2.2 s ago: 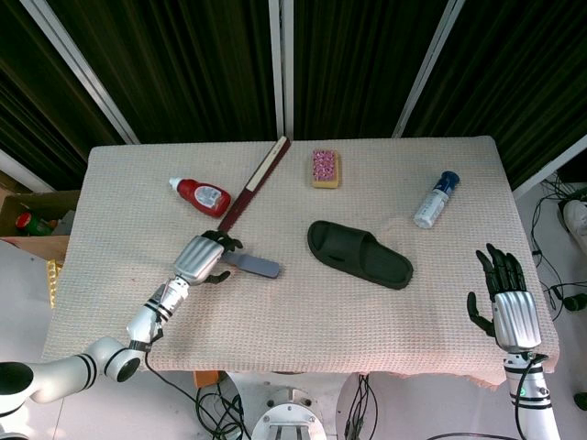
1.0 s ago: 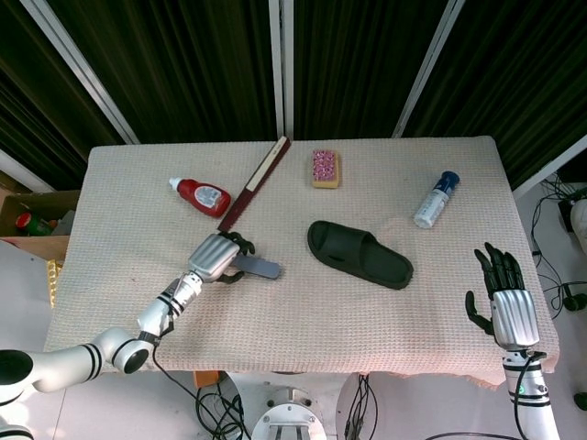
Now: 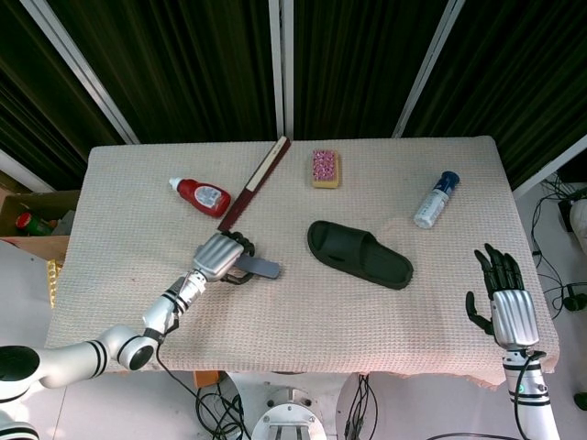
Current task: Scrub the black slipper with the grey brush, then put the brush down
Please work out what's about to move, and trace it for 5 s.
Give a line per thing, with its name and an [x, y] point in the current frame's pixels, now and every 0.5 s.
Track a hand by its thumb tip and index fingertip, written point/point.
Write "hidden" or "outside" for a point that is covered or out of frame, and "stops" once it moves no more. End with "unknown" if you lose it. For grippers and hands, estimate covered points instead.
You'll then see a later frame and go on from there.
grey brush: [240, 260] [239, 261] [241, 253] [241, 249] [241, 247] [244, 242] [256, 240] [283, 237] [291, 239] [301, 246] [308, 253]
left robot hand: [252, 273]/[252, 255] [250, 273]/[251, 256] [249, 267]/[254, 251] [252, 262]/[256, 245] [253, 258]/[257, 242] [256, 252]/[259, 236] [269, 249]/[271, 233] [296, 247]/[298, 231] [305, 249]/[306, 232] [315, 256]/[316, 237] [321, 263]/[323, 244]
right robot hand: [470, 291]/[475, 250] [471, 291]/[476, 250] [470, 292]/[475, 250] [469, 292]/[473, 250] [469, 292]/[472, 251] [464, 294]/[466, 253] [440, 299]/[435, 260] [406, 302]/[395, 266] [405, 302]/[393, 267] stops

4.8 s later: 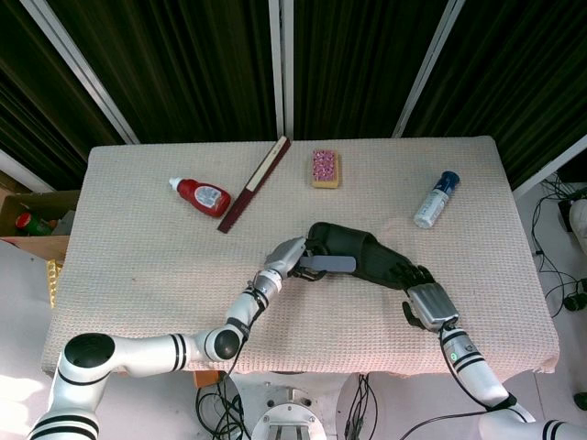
grey brush: [311, 262] [304, 239] [305, 245] [309, 269] [306, 243] [308, 259] [297, 256] [253, 245] [224, 256] [215, 262] [216, 266]
left robot hand: [325, 271]/[327, 254] [315, 250]/[318, 230] [317, 256]/[319, 236] [322, 280]/[326, 262] [317, 254]/[320, 233] [320, 270]/[323, 251] [310, 267]/[313, 250] [268, 256]/[271, 239] [238, 266]/[241, 249] [228, 272]/[231, 256] [226, 276]/[229, 258]
right robot hand: [405, 302]/[391, 269] [406, 302]/[393, 269] [406, 302]/[393, 269] [407, 301]/[394, 269] [407, 301]/[394, 269] [408, 302]/[394, 269] [408, 300]/[395, 268] [416, 293]/[408, 255] [434, 286]/[432, 245] [441, 285]/[440, 243] [442, 285]/[441, 243]

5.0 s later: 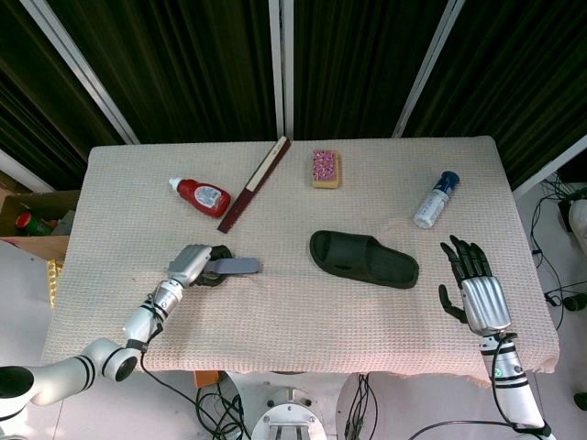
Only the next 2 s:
left robot hand: [226, 276]/[229, 258] [225, 279]/[229, 261] [224, 278]/[234, 239] [208, 280]/[212, 234] [161, 287]/[148, 233]
right robot hand: [442, 285]/[441, 243] [442, 283]/[441, 242] [442, 283]/[442, 241] [451, 286]/[452, 244] [482, 300]/[488, 258]

